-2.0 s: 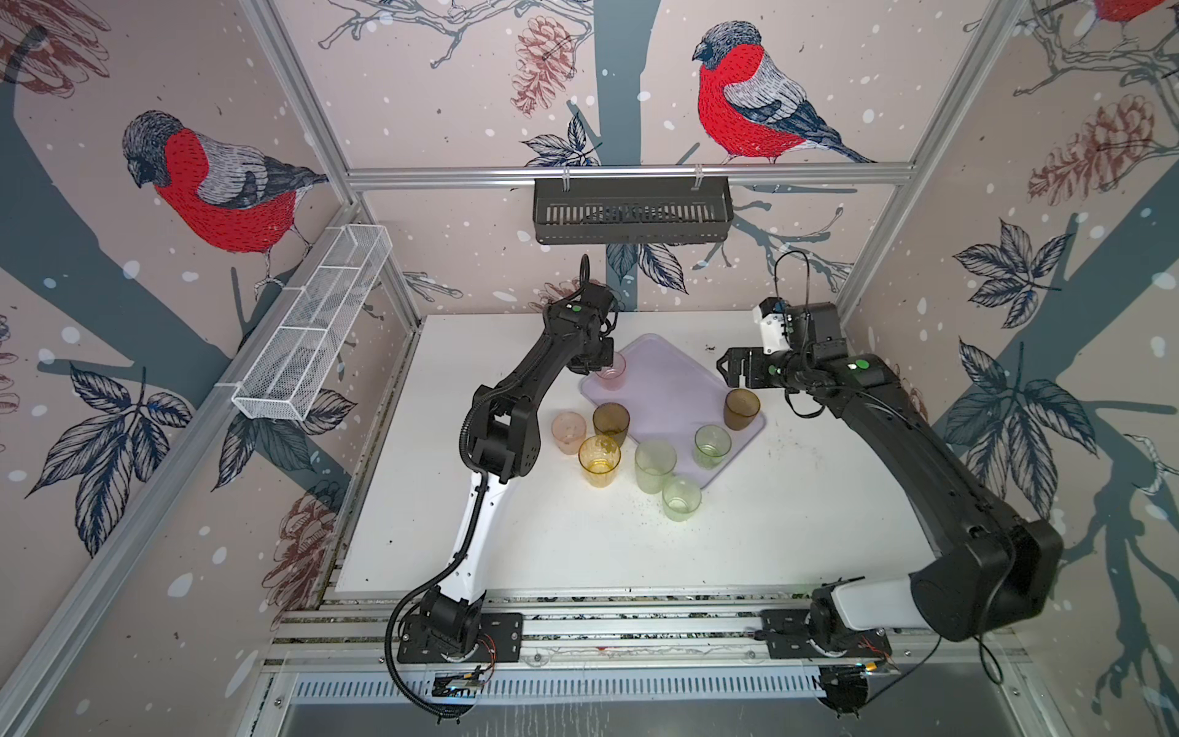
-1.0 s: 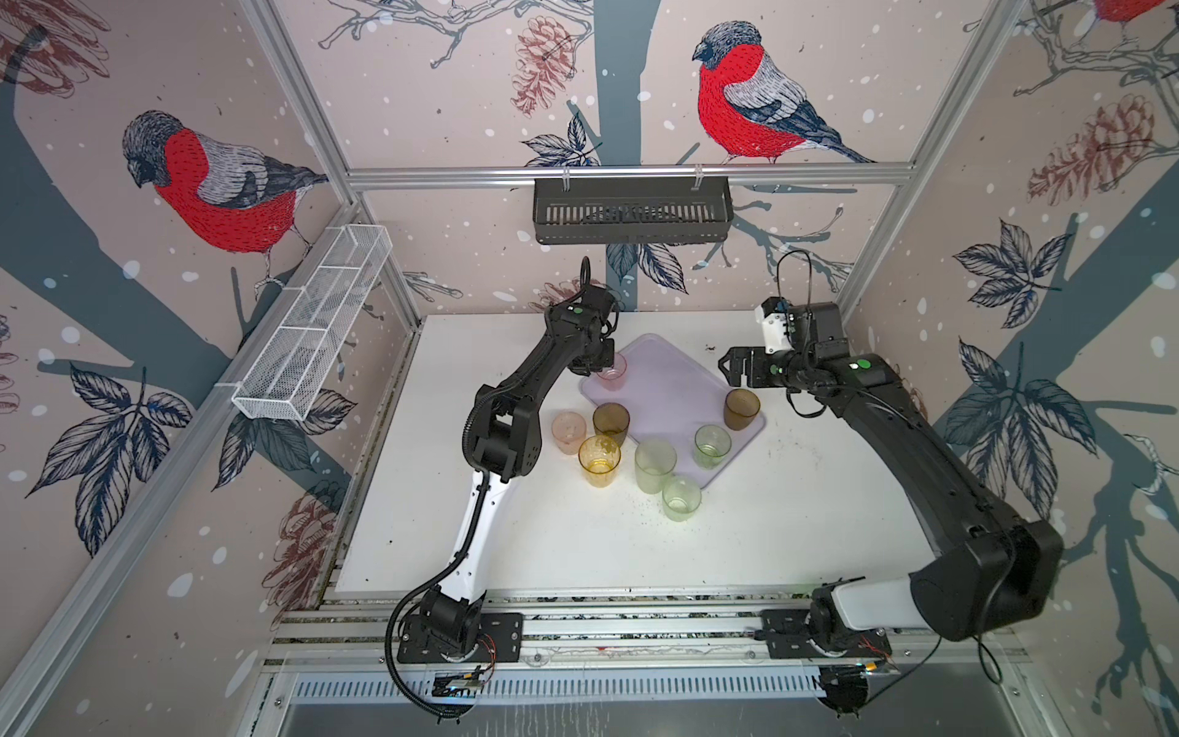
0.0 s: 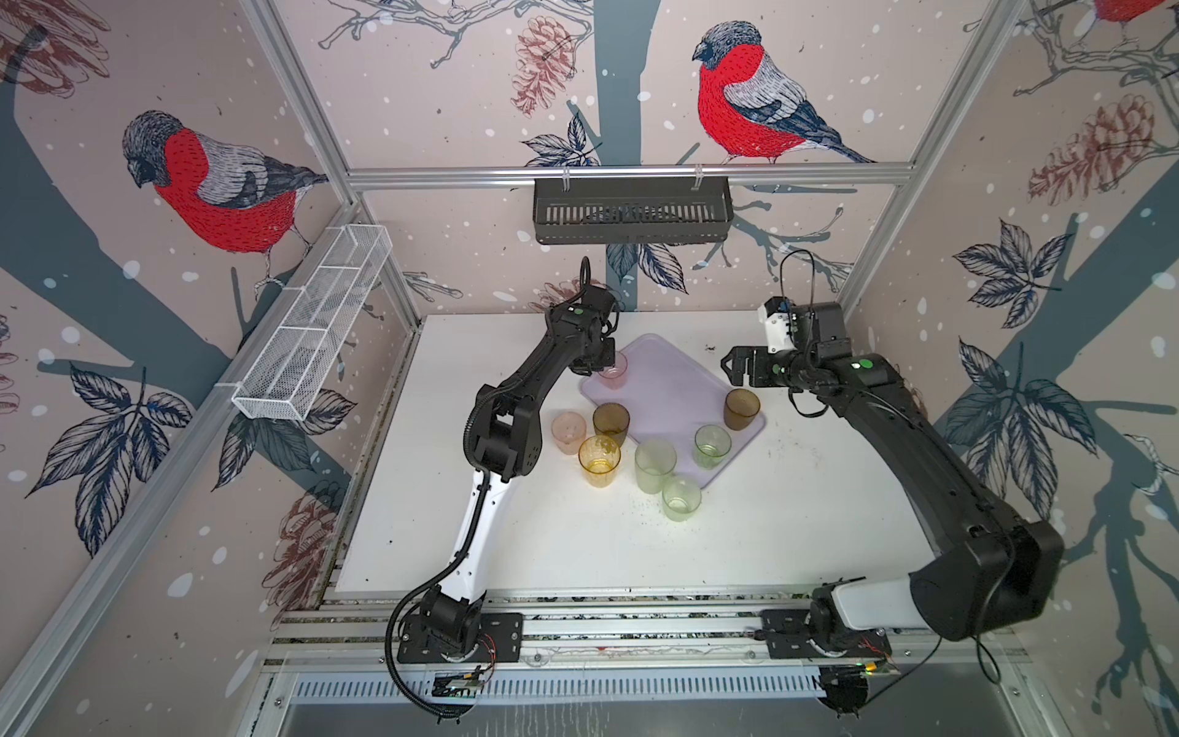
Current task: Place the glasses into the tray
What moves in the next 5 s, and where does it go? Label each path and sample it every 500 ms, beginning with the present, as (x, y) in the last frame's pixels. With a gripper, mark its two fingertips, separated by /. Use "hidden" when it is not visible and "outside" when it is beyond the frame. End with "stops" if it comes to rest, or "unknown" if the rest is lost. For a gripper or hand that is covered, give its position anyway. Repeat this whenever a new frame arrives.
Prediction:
robot's right gripper: (724, 363)/(767, 363) (724, 362)/(767, 363) (726, 362)/(768, 363) (726, 359)/(768, 361) (727, 358)/(769, 360) (728, 358)/(770, 360) (728, 358)/(770, 360) (728, 358)/(770, 360) (729, 357)/(771, 359) (729, 357)/(771, 360) (702, 383)/(744, 376)

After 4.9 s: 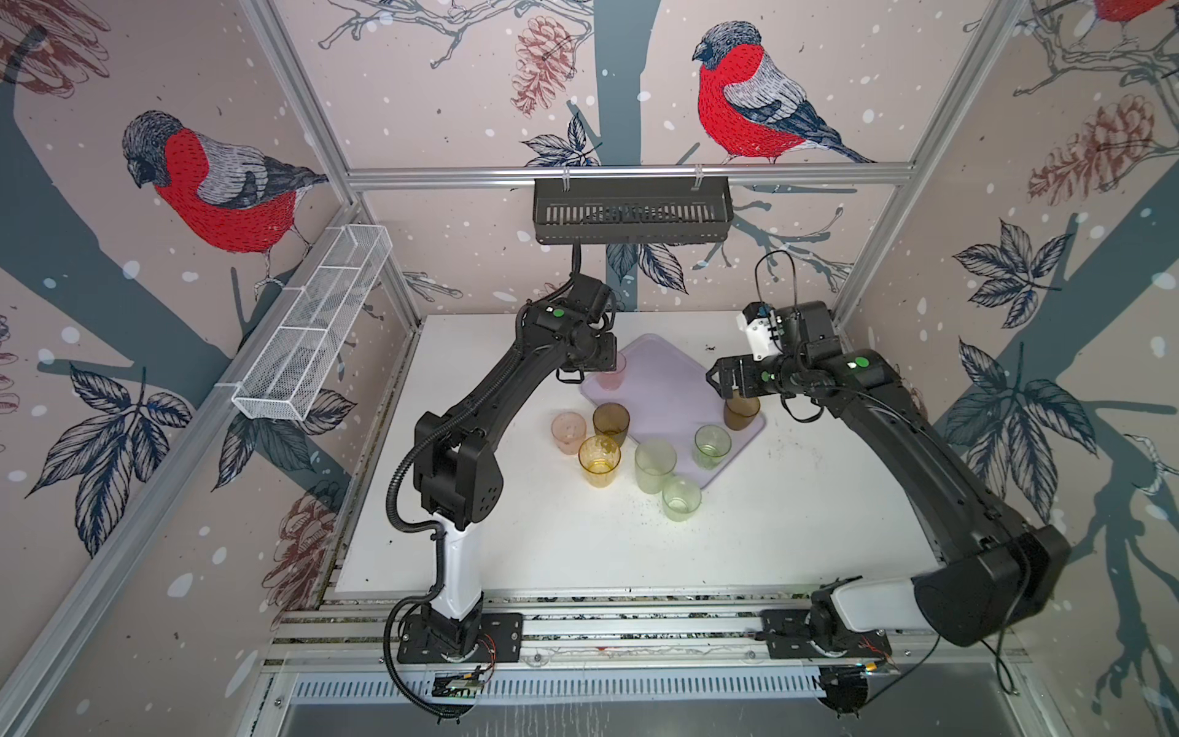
tall pale green glass: (654, 464) (654, 464) (654, 464) (654, 464) (654, 464) (654, 464) (654, 464) (653, 464) (652, 461) (654, 445) (664, 408)
robot's left gripper: (586, 362)/(612, 361) (559, 394)/(596, 393) (547, 420)/(584, 422) (544, 424)/(581, 429) (549, 418)/(587, 423) (549, 413)/(587, 418) (546, 414)/(584, 418) (543, 414)/(581, 417) stops
robot's right gripper: (708, 377)/(751, 372) (679, 412)/(719, 399) (657, 440)/(690, 429) (656, 434)/(685, 425) (666, 437)/(688, 429) (664, 443)/(680, 437) (664, 447)/(674, 443) (667, 447)/(671, 445) (667, 442)/(668, 442) (669, 428)/(669, 428) (682, 397)/(682, 397)

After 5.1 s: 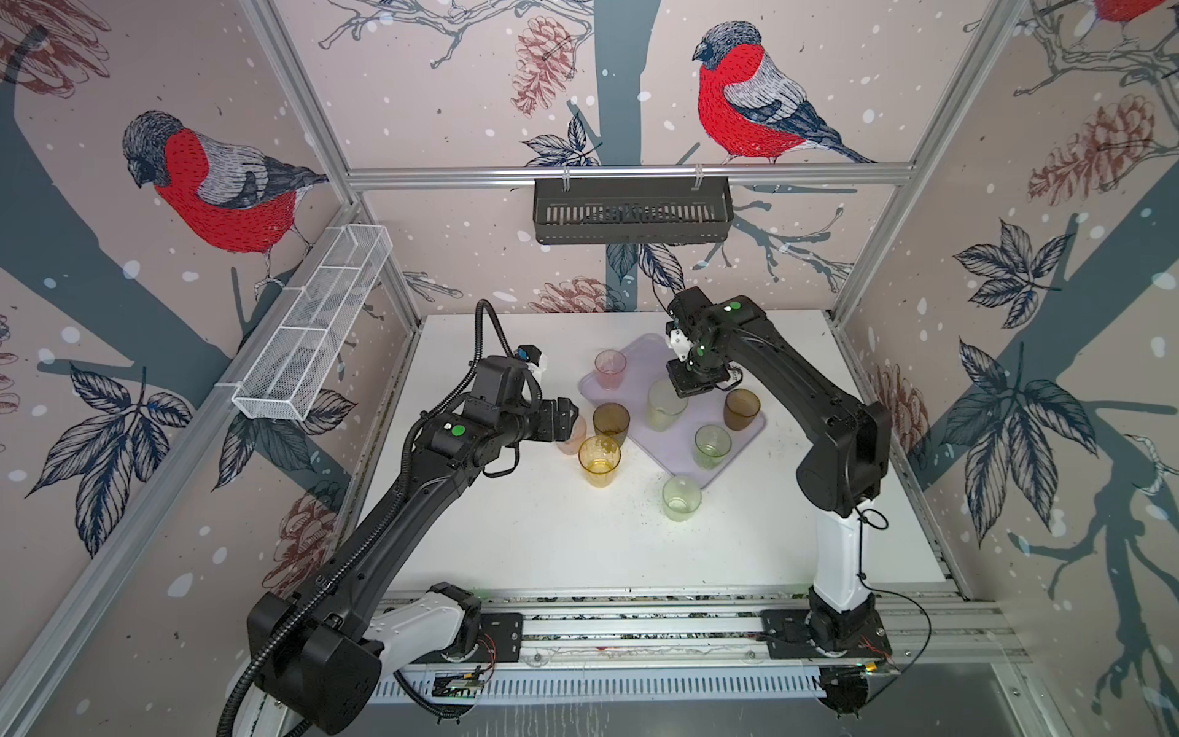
tall pale green glass: (665, 404) (663, 378) (658, 356) (656, 345) stops
robot's right gripper: (683, 392)/(684, 392) (683, 368)/(684, 368) (679, 350)/(680, 350) (678, 339)/(678, 339) (679, 336)/(680, 336) (679, 337)/(680, 337) (679, 339)/(680, 339) (678, 338)/(681, 338) stops

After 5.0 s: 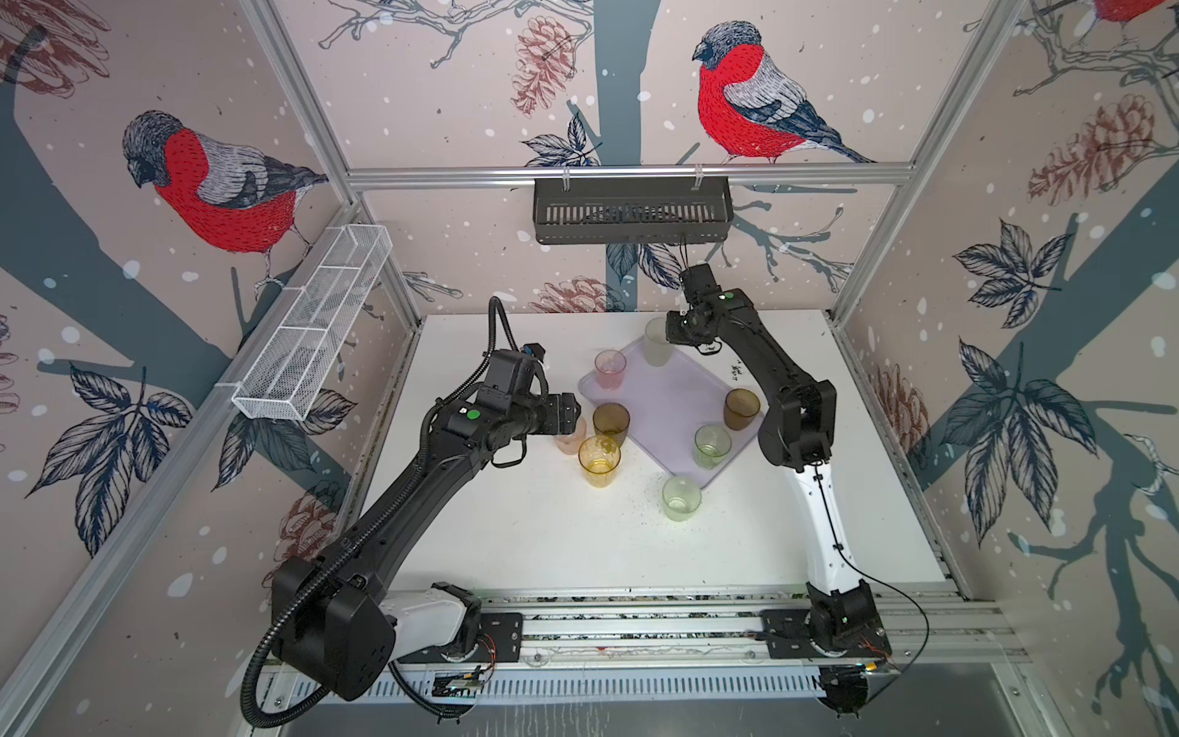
robot's left gripper: (541, 409)/(579, 409) (541, 409)/(579, 409) (543, 405)/(581, 404) (540, 402)/(579, 402) (537, 408)/(576, 409) (537, 418)/(576, 421) (537, 430)/(576, 434) (549, 435)/(587, 443) (563, 452)/(601, 464) (568, 464)/(606, 478) (578, 473)/(614, 487)
robot's right gripper: (673, 332)/(680, 333) (671, 329)/(680, 331) (668, 327)/(681, 329) (661, 309)/(678, 310) (660, 322)/(679, 323) (665, 369)/(686, 368) (671, 410)/(691, 408) (678, 453)/(697, 452) (686, 481)/(704, 480) (687, 487)/(701, 487) (689, 490)/(701, 490)

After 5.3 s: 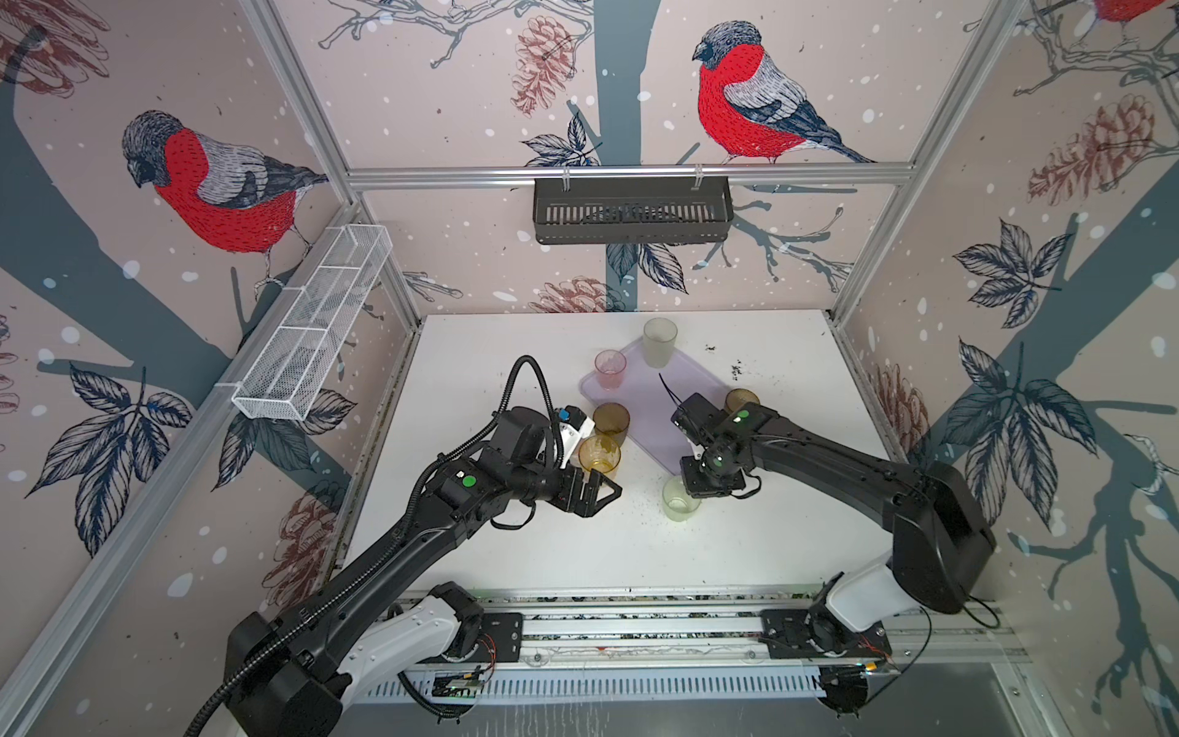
short green glass: (680, 497) (680, 497) (680, 497) (677, 488) (672, 468) (669, 439) (668, 411) (679, 391) (687, 377) (688, 367) (687, 364)
robot's left gripper: (585, 476)/(620, 492) (586, 475)/(620, 491) (584, 474)/(620, 490) (584, 474)/(620, 490) (583, 471)/(619, 488) (583, 464)/(620, 482) (581, 459)/(618, 477) (580, 457)/(618, 474) (579, 455)/(618, 471) (578, 454)/(617, 469) (581, 444)/(621, 459)
robot's right gripper: (691, 489)/(699, 489) (694, 490)/(698, 490) (694, 490)/(696, 490) (693, 484)/(695, 484) (685, 464)/(687, 464) (683, 436)/(684, 436) (683, 405)/(684, 405) (693, 386)/(694, 386) (704, 372)/(705, 372) (707, 361)/(708, 361) (708, 356)/(709, 356)

